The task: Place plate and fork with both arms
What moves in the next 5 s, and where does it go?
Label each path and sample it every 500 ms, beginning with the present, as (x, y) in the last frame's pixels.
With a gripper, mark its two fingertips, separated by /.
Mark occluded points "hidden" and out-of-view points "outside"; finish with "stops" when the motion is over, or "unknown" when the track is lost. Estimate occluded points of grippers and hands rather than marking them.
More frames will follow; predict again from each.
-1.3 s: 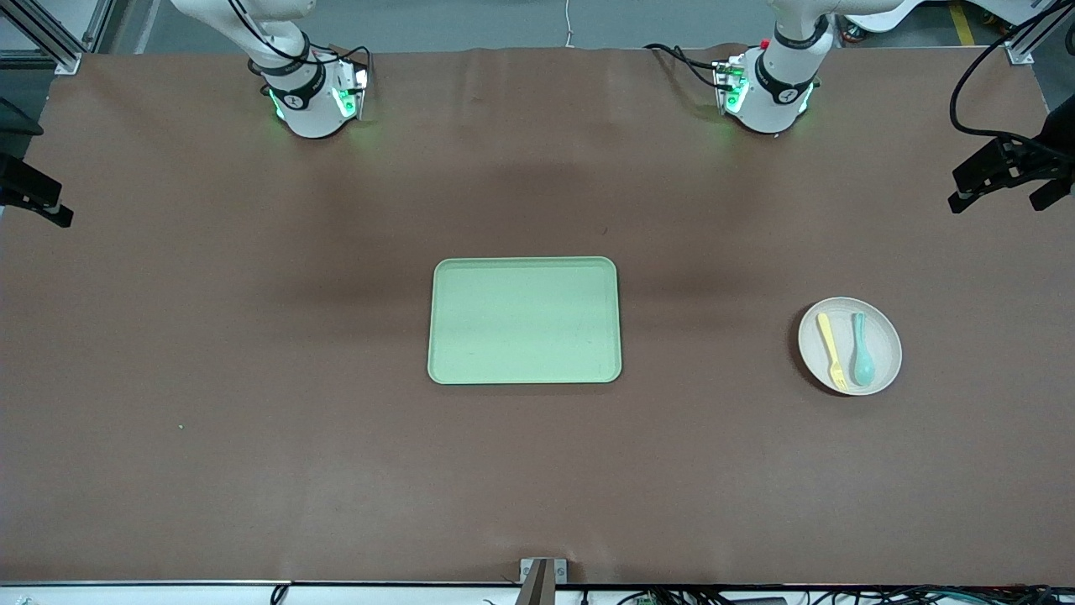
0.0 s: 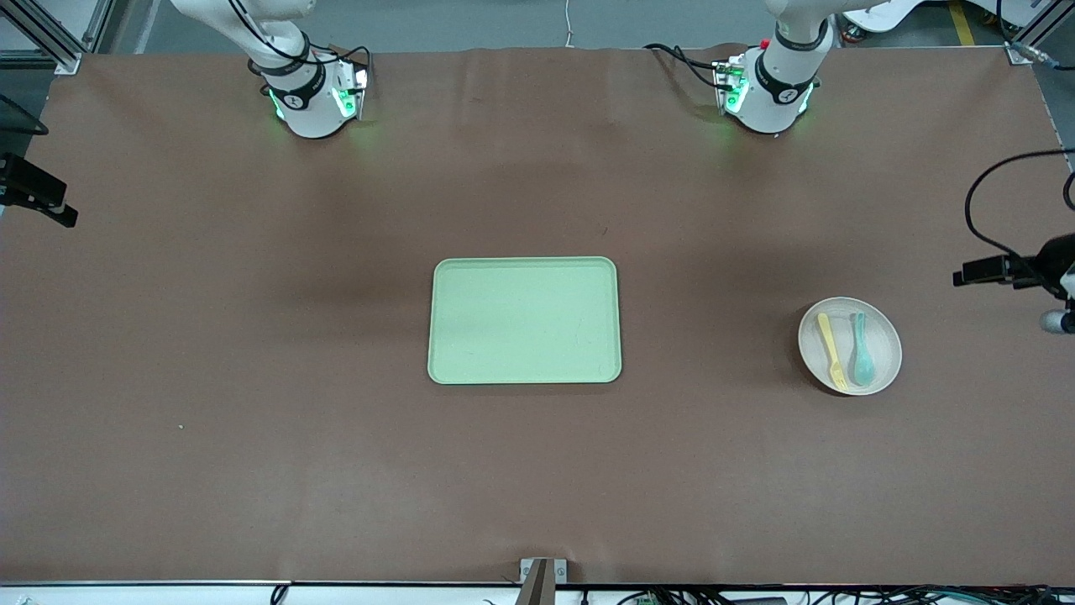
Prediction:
round beige plate: (850, 346) (850, 346) (850, 346) (850, 346) (850, 346) (851, 350) (849, 358) (766, 366) (668, 357) (591, 338) (557, 327)
yellow fork: (831, 350) (831, 350) (831, 350) (831, 350) (831, 350) (834, 355) (831, 363) (750, 372) (656, 364) (579, 344) (546, 332)
teal spoon: (862, 350) (862, 350) (862, 350) (862, 350) (862, 350) (864, 353) (864, 363) (782, 370) (686, 360) (609, 342) (574, 332)
robot's left gripper: (957, 282)/(1012, 285) (920, 331)/(961, 335) (889, 349)/(917, 351) (892, 351)/(904, 352) (894, 351)/(900, 352) (898, 353)/(900, 353) (904, 363)/(906, 363) (831, 377)/(833, 377) (718, 357)/(720, 357) (646, 339)/(648, 340) (596, 332)/(598, 332)

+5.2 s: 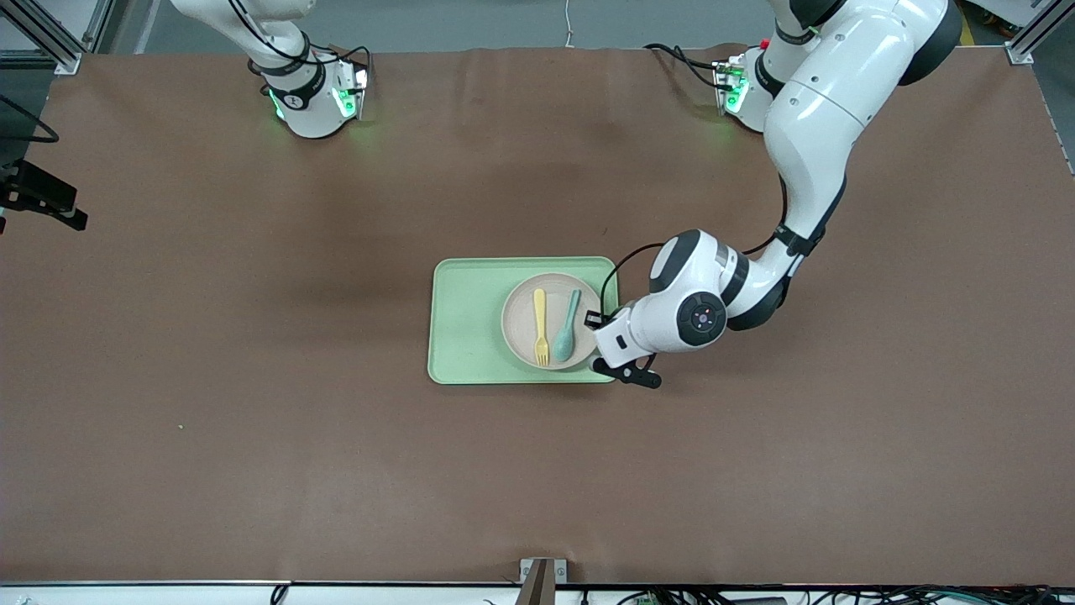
robot's left gripper: (598, 328)/(600, 329) (601, 324)/(603, 324) (599, 324)/(609, 327) (612, 343)/(631, 347) (701, 373)/(744, 377) (832, 360)/(887, 357) (917, 284)/(984, 281) (931, 231)/(999, 229) (949, 227)/(1022, 228) (952, 230)/(1026, 231) (956, 231)/(1031, 231)
robot's right gripper: (5, 227)/(82, 223) (6, 227)/(84, 223) (6, 229)/(83, 224) (5, 231)/(83, 226) (96, 249)/(170, 247) (323, 289)/(387, 284) (477, 322)/(529, 319) (510, 322)/(555, 322) (521, 313)/(564, 313) (527, 309)/(562, 310) (536, 309)/(555, 310)

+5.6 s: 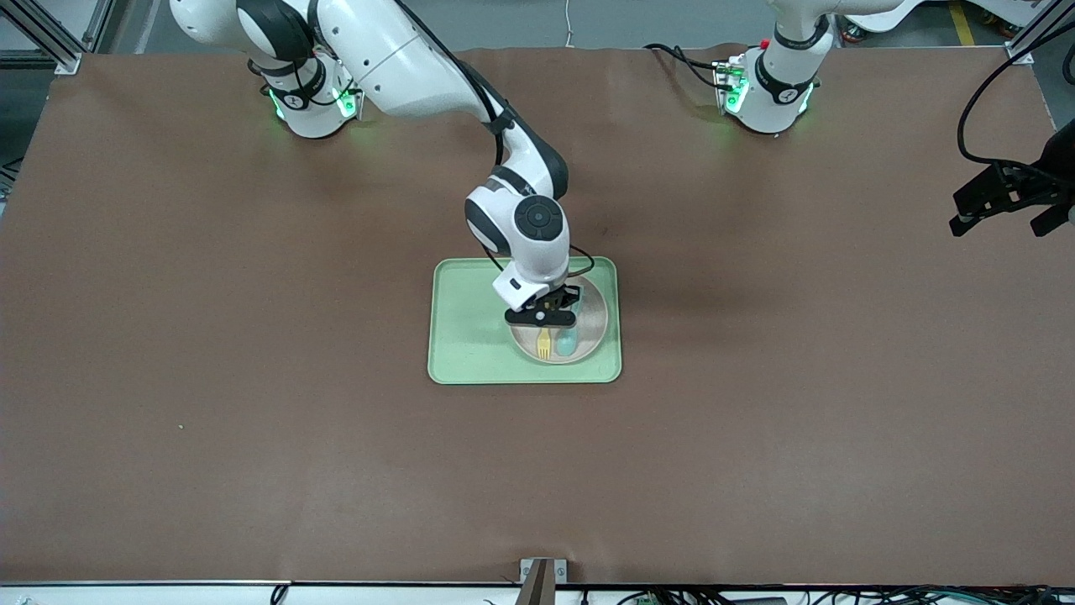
yellow fork: (544, 321) (530, 320) (516, 318) (500, 321) (483, 330) (465, 339) (468, 337) stops
robot's right gripper: (540, 309)/(550, 310) (540, 309)/(550, 309) (531, 298)/(541, 299) (489, 321)/(499, 323) (461, 335)/(470, 337) (464, 331)/(473, 332) (471, 322)/(481, 324) (467, 319)/(479, 321) (449, 313)/(490, 318) (361, 278)/(413, 289) (144, 244)/(205, 253)

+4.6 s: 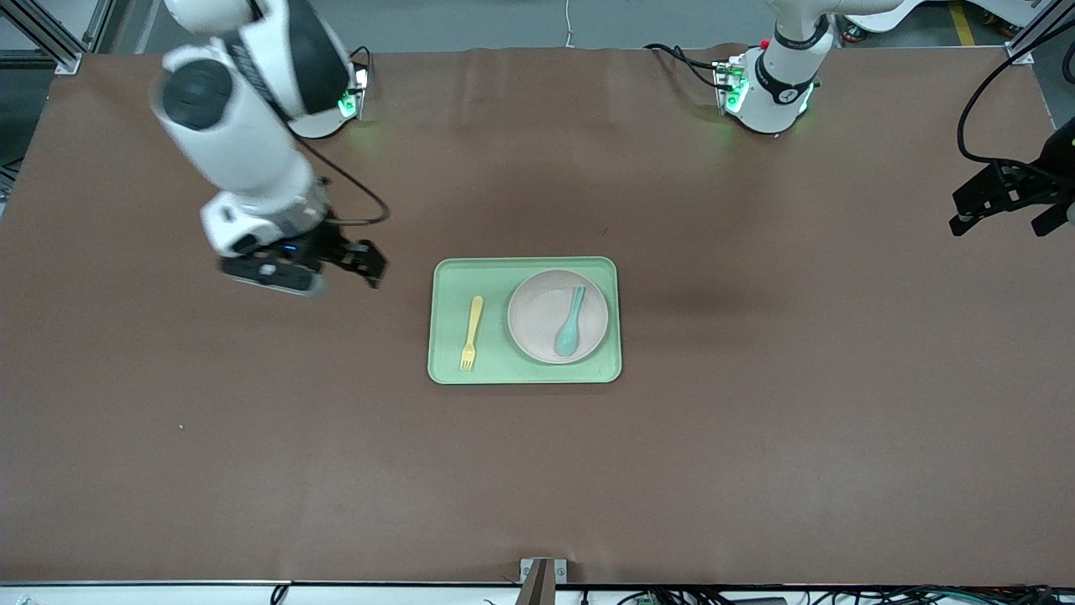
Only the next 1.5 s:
robot's right gripper: (318, 272)/(372, 283) (100, 231)/(163, 239) outside/(69, 183) outside/(43, 225)

